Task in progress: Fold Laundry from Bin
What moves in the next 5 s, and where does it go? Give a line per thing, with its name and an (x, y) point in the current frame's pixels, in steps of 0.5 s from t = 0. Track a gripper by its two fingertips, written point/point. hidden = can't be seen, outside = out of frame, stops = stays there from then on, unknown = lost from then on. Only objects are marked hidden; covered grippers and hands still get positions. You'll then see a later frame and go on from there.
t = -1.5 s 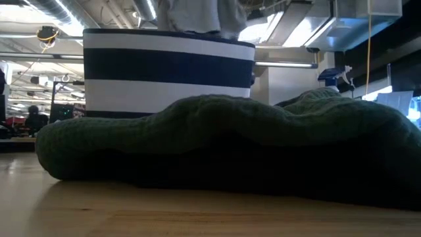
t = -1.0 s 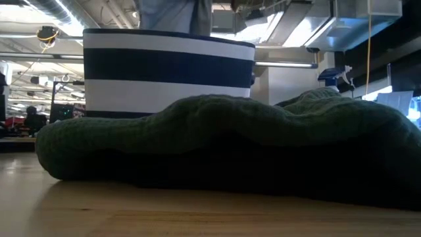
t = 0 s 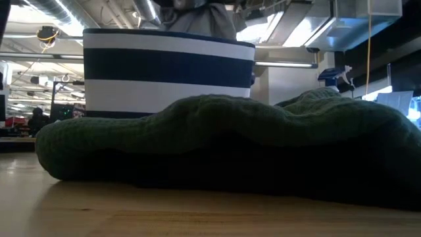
grey garment: (196, 36) (188, 44) (181, 51) (176, 56) hidden hidden hidden hidden hidden hidden hidden
robot's left gripper: (175, 10)/(175, 10) (194, 28)/(194, 28) (199, 29)/(199, 29) (160, 47)/(159, 47) (155, 44)/(153, 45) (162, 35)/(157, 35) (181, 41)/(178, 37) (176, 79)/(181, 74) (166, 93)/(171, 89) (163, 94)/(169, 91) (166, 100)/(172, 97)
robot's right gripper: (210, 0)/(210, 0) (209, 9)/(209, 9) (197, 28)/(197, 28) (168, 44)/(169, 45) (159, 19)/(160, 30) (176, 12)/(177, 24) (214, 4)/(216, 14) (220, 6)/(221, 16) (223, 1)/(224, 12) stops

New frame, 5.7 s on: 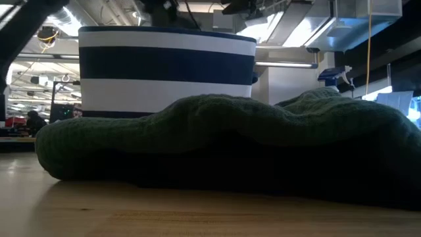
grey garment: hidden hidden (132, 30) (143, 32) hidden hidden hidden hidden hidden hidden hidden
robot's left gripper: (167, 78)/(167, 78) (149, 48)/(149, 48) (119, 54)/(125, 52) (152, 60)/(158, 55) (167, 67)/(173, 63) (169, 82)/(173, 80) (153, 85)/(153, 85) (132, 58)/(132, 58) (128, 51)/(131, 50) (158, 51)/(161, 48) (170, 87)/(173, 85)
robot's right gripper: (223, 2)/(224, 12) (218, 6)/(219, 16) (216, 8)/(217, 18) (216, 8)/(217, 18) (216, 8)/(217, 19) (216, 8)/(217, 19) (216, 8)/(217, 19) (211, 11)/(212, 20) (197, 39)/(199, 48) (197, 60)/(199, 64) (223, 35)/(223, 36)

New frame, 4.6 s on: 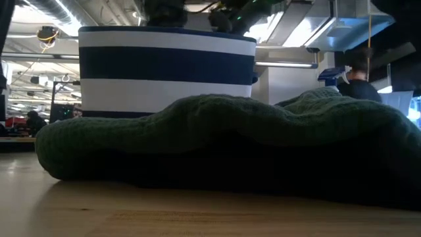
robot's left gripper: (166, 57)/(169, 54) (160, 91)/(162, 90) (136, 87)/(136, 87) (110, 105)/(110, 106) (137, 66)/(138, 66) outside outside outside outside outside outside
robot's right gripper: (203, 58)/(205, 60) (223, 34)/(223, 35) (221, 34)/(221, 35) (222, 34)/(222, 34) (232, 13)/(232, 14) outside outside outside outside outside outside/(258, 0)

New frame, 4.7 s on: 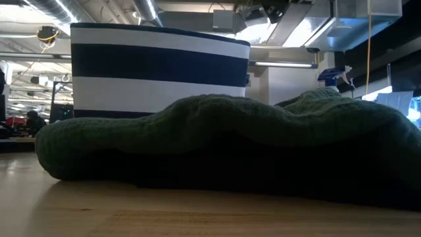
green cloth: (236, 135) (236, 135) (236, 135) (236, 135) (236, 135) (239, 132) (249, 124) (262, 104) (258, 74) (261, 68) (266, 69)
black garment: (263, 170) (263, 170) (263, 170) (263, 170) (263, 170) (265, 167) (271, 161) (282, 140) (276, 122) stops
robot's left gripper: outside outside (135, 34)/(135, 34) (160, 58)/(138, 40) (184, 78)/(126, 65) (192, 130)/(140, 160) (203, 127)/(185, 144) (223, 96)/(223, 96) (219, 42)/(218, 41) (215, 33)/(214, 32) (218, 33)/(218, 32)
robot's right gripper: outside (266, 16)/(266, 17) (275, 29)/(275, 29) (277, 31)/(277, 31) (280, 34)/(280, 34) (281, 35)/(281, 35) (282, 35)/(282, 36) (288, 11)/(288, 11) (338, 8)/(338, 8) (411, 14)/(405, 18) outside/(358, 27)

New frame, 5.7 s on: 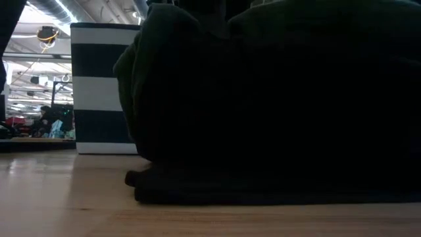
green cloth: (270, 72) (270, 72) (262, 59) (262, 61) (264, 59) (269, 60) (264, 60) (261, 56) (261, 55) stops
black garment: (276, 121) (276, 121) (263, 162) (253, 165) stops
robot's left gripper: (228, 45)/(228, 44) (227, 44)/(227, 42) (213, 25)/(210, 4) (248, 34)/outside (255, 54)/(271, 10) (257, 47)/(258, 45) (251, 38)/(251, 37) (245, 11)/(245, 11) (247, 8)/(247, 7) outside outside
robot's right gripper: outside/(266, 38) (295, 31)/(290, 46) (293, 5)/(292, 7) (298, 7)/(298, 8) outside outside outside/(375, 26) (382, 56)/(385, 98) (367, 91)/(381, 136) (355, 101)/(373, 147) (328, 84)/(344, 132)

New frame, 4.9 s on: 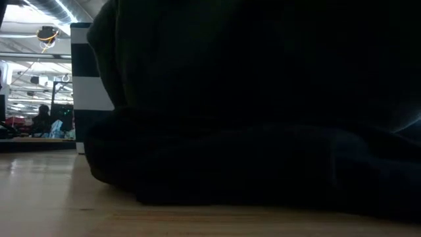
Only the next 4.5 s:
green cloth: (259, 54) (255, 50) (228, 36) (233, 20) (224, 9) (191, 14) (184, 24) (191, 38) hidden hidden
robot's left gripper: outside outside outside outside outside outside (153, 20)/(153, 20) (166, 35)/(166, 35) (163, 39)/(163, 39) (162, 42)/(162, 43)
robot's right gripper: (334, 83)/(349, 131) (292, 102)/(307, 138) (296, 59)/(296, 60) outside outside outside (213, 5)/(213, 5) (215, 15)/(215, 15) (205, 37)/(205, 37) (214, 20)/(215, 37)

